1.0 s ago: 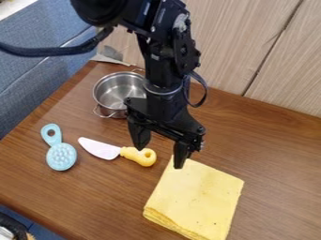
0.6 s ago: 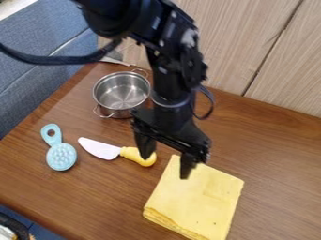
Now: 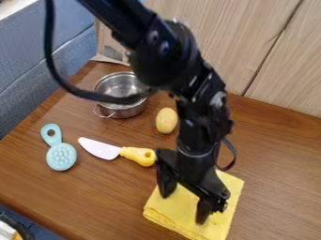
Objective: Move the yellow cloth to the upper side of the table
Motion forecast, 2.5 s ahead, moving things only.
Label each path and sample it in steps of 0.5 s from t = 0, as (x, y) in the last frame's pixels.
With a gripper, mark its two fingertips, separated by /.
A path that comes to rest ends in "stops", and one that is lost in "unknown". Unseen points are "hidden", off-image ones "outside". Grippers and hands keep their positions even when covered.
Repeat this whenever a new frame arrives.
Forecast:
yellow cloth: (195, 200) (198, 193) (223, 163) (242, 136) (245, 124) (245, 124)
black robot gripper: (165, 197)/(200, 223) (167, 192)/(200, 216) (195, 161)/(227, 180) (217, 134)/(247, 150) (221, 123)/(250, 138) (221, 108)/(253, 122)

